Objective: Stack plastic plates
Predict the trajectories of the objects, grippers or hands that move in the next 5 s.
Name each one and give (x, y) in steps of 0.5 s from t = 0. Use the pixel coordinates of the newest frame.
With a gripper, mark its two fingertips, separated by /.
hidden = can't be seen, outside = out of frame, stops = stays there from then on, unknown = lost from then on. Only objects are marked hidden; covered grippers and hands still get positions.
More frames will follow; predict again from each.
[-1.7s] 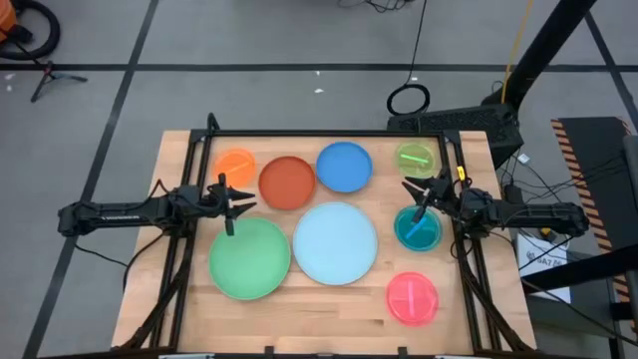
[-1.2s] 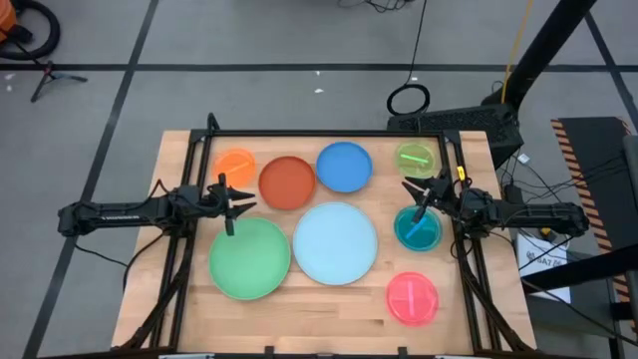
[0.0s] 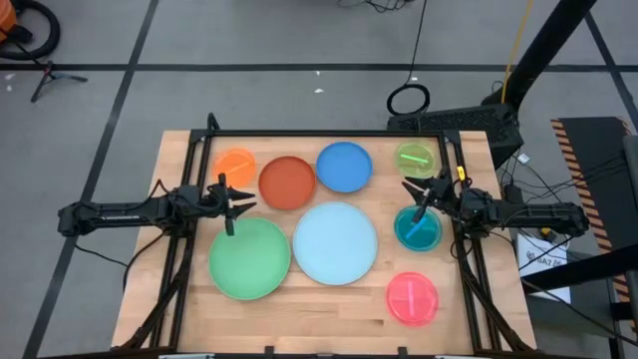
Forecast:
robot's left gripper: (256, 197)/(257, 204) (256, 197)/(257, 204) (255, 191)/(256, 196) (248, 176)/(249, 181) (242, 167)/(244, 173) (230, 164)/(233, 171) (231, 166)/(234, 173) stops
robot's right gripper: (401, 185)/(404, 181) (403, 182)/(405, 178) (397, 189)/(398, 186) (378, 194)/(379, 190) (340, 193)/(341, 189) (301, 204)/(303, 199) (275, 213)/(276, 208) (276, 222)/(278, 218) (279, 224)/(283, 214) (277, 227)/(282, 218) (275, 227)/(280, 218)

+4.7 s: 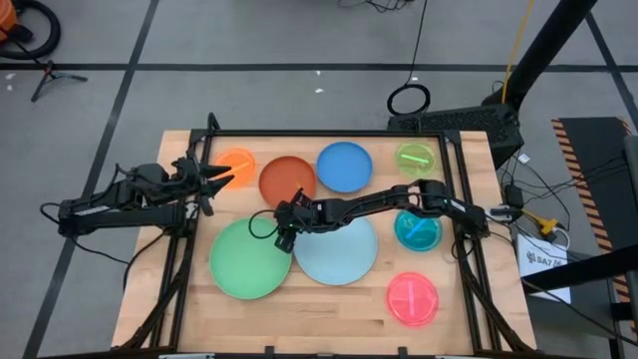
large green plate: (250, 257) (250, 257) (252, 256) (256, 267) (265, 276) (286, 275) (306, 261) (326, 247) (335, 241) stops
robot's left gripper: (232, 169)/(235, 176) (232, 169)/(235, 176) (232, 169)/(235, 177) (232, 169)/(235, 177) (232, 169)/(235, 176) (233, 169)/(235, 177) (233, 170)/(235, 177) (233, 169)/(235, 176) (232, 168)/(235, 175) (239, 166)/(242, 173) (267, 166)/(271, 172)
robot's right gripper: (277, 227)/(281, 218) (275, 229)/(280, 220) (273, 230)/(276, 223) (268, 229)/(268, 228) (272, 235)/(272, 235) (292, 231)/(292, 231) (331, 213)/(331, 212) (351, 206)/(352, 206) (352, 207)/(354, 206) (350, 201)/(355, 194) (350, 171)/(355, 163)

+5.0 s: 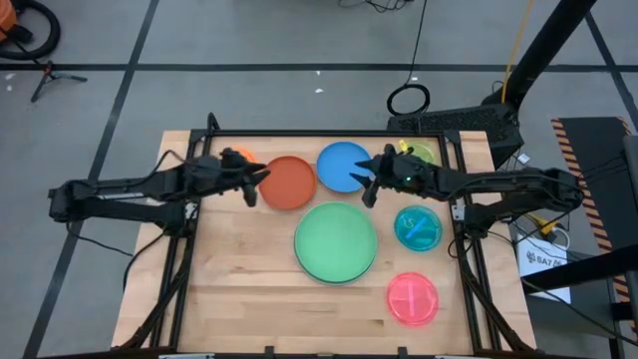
robot's left gripper: (267, 166)/(271, 172) (270, 172)/(273, 178) (276, 167)/(280, 172) (274, 166)/(276, 173) (276, 149)/(278, 155) (274, 149)/(277, 155) (273, 152)/(277, 161) stops

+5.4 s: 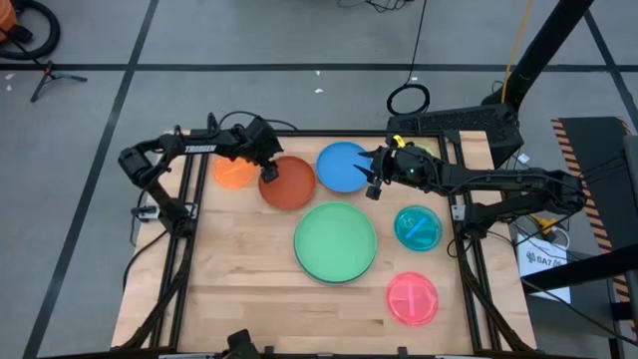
red-brown plate: (287, 182) (285, 178) (285, 181) (283, 182) (283, 179) (301, 197) (320, 215) (331, 227) (330, 229) (330, 230) (331, 235)
robot's left gripper: (274, 158)/(278, 169) (274, 162)/(277, 172) (274, 165)/(275, 168) (267, 160)/(267, 160) (266, 154)/(266, 154) (290, 178)/(290, 178) (308, 198)/(308, 198) (311, 205)/(311, 205) (311, 206)/(311, 207) (311, 206)/(312, 208) (310, 200)/(314, 205)

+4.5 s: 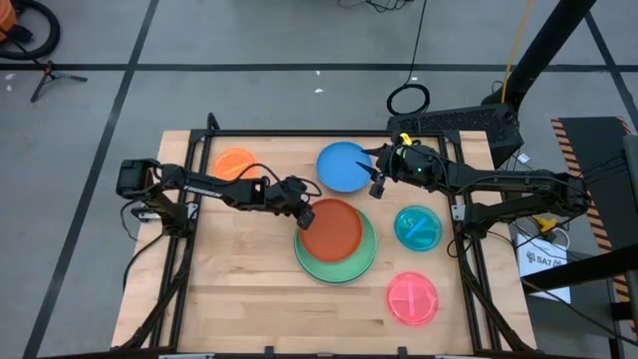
robot's left gripper: (311, 206)/(312, 208) (310, 200)/(314, 205) (290, 169)/(292, 179) (264, 163)/(267, 173) (245, 160)/(249, 169) (239, 160)/(242, 169) stops
robot's right gripper: (357, 161)/(361, 151) (357, 160)/(361, 151) (354, 160)/(359, 152) (334, 159)/(340, 153) (358, 158)/(366, 154) (370, 157)/(377, 153) (364, 158)/(372, 155) (362, 157)/(369, 153) (361, 156)/(368, 153) (360, 160)/(367, 157) (359, 162)/(364, 159)

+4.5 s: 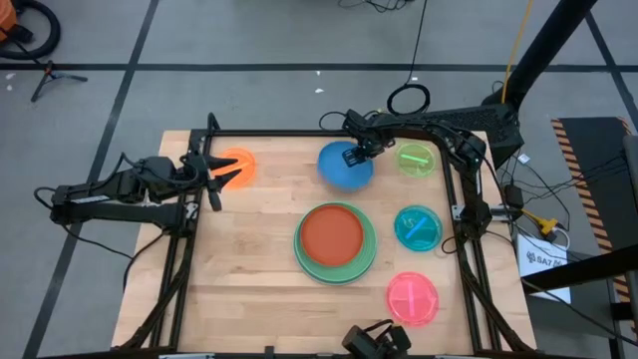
small blue plate: (345, 165) (341, 165) (337, 166) (329, 158) (320, 191) (328, 228) (330, 230) (331, 234) stops
robot's right gripper: (360, 160)/(367, 157) (359, 162)/(364, 159) (357, 157)/(359, 157) (351, 144)/(351, 144) (335, 176)/(335, 176) (343, 202)/(343, 202) (345, 204)/(345, 204) (343, 206)/(346, 203) (325, 218)/(327, 214) (327, 232)/(327, 232) (336, 238)/(336, 238)

